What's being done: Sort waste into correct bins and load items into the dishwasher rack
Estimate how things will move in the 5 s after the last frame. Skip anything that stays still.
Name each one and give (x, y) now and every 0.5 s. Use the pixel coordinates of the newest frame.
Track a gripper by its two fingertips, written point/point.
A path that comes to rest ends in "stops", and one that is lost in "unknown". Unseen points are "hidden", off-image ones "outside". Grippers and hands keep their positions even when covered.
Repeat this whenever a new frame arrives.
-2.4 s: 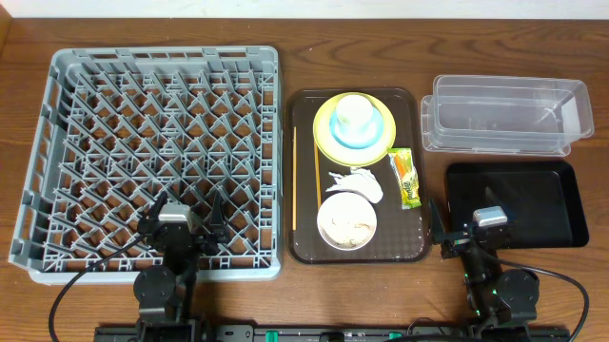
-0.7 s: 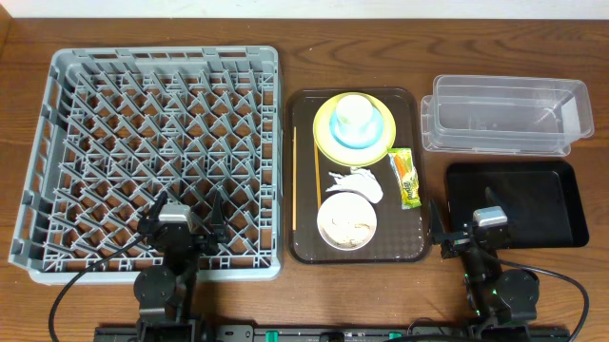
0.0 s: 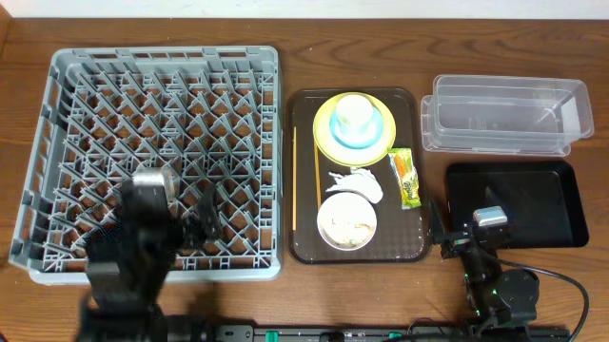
first wooden chopstick: (317, 175) (317, 175) (317, 175) hidden hidden (317, 175) (317, 175) (317, 175) (310, 158) (302, 140) (273, 129)
white bowl with food scraps: (346, 220) (346, 220) (346, 220) (347, 221) (348, 221) (371, 231) stops
yellow plate: (354, 129) (354, 129) (354, 129) (354, 129) (354, 129) (354, 129) (354, 129) (354, 129) (359, 129) (365, 128) (368, 128)
left gripper: (154, 185)/(211, 185) (183, 149)/(227, 167) (238, 155)/(271, 182) (281, 176)/(310, 199) (308, 191)/(332, 211) (316, 198)/(350, 220) (306, 178)/(339, 199) (305, 161)/(336, 179) (301, 151)/(323, 163) (297, 140)/(310, 146) (270, 133)/(277, 135)

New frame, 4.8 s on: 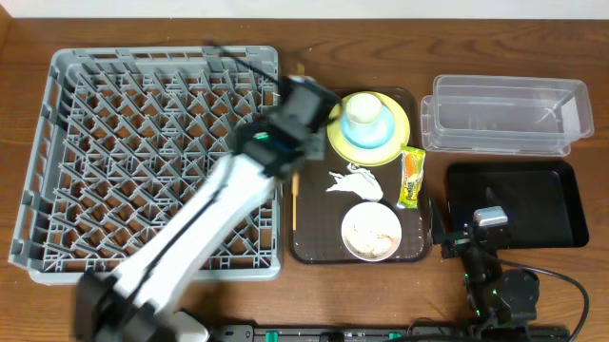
first wooden chopstick: (298, 130) (235, 126) (255, 145) (260, 157) (261, 166) stops
left gripper: (295, 134)/(302, 137) (233, 132)/(240, 132) (252, 143)/(258, 144) (259, 147)/(264, 148) (260, 149)/(265, 150) (253, 148)/(269, 152) (239, 135)/(264, 139) (232, 155)/(261, 163) (265, 184)/(292, 196) (295, 191)/(319, 206) (299, 186)/(320, 203)

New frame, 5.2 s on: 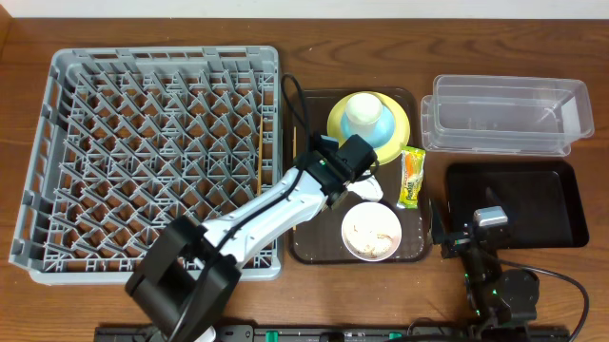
left gripper: (298, 185)/(318, 201) (295, 183)/(313, 199) (291, 182)/(308, 198) (291, 184)/(301, 193) (296, 179)/(313, 195) (294, 180)/(312, 196) (292, 181)/(310, 197) (290, 182)/(307, 197) (290, 185)/(304, 198) (292, 188)/(303, 197) (292, 182)/(309, 196)

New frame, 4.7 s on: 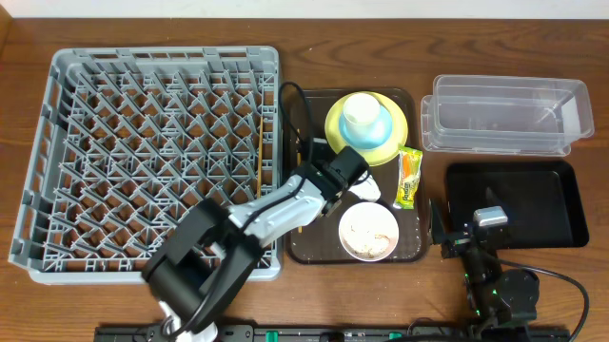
second wooden chopstick: (299, 181) (299, 181) (299, 181) (302, 181) (305, 181) (306, 181) (309, 181) (314, 182) (323, 197) (337, 210) (343, 212)
white cup: (361, 113) (361, 113) (361, 113) (361, 113) (361, 113) (361, 113) (361, 113) (367, 114) (374, 114) stops
left gripper: (292, 184)/(306, 197) (292, 180)/(311, 195) (292, 179)/(311, 194) (295, 179)/(312, 192) (298, 178)/(313, 189) (296, 177)/(317, 190) (296, 178)/(320, 191) (304, 181)/(319, 190) (303, 172)/(309, 175) (291, 169)/(308, 178) (297, 190)/(322, 204)

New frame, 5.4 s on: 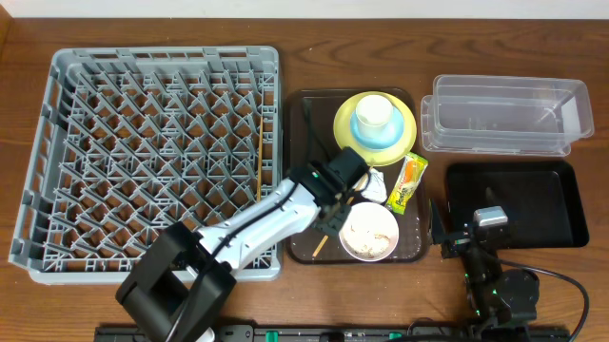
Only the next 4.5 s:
second wooden chopstick: (343, 212) (343, 212) (343, 212) (343, 212) (343, 212) hidden (340, 166) stops
left gripper: (312, 212)/(336, 229) (322, 219)/(346, 237) (327, 219)/(345, 233) (331, 220)/(342, 229) (335, 221)/(340, 225) (307, 192)/(312, 195) (276, 169)/(283, 171) (284, 168)/(303, 172) (307, 180)/(333, 181) (320, 189)/(345, 187)

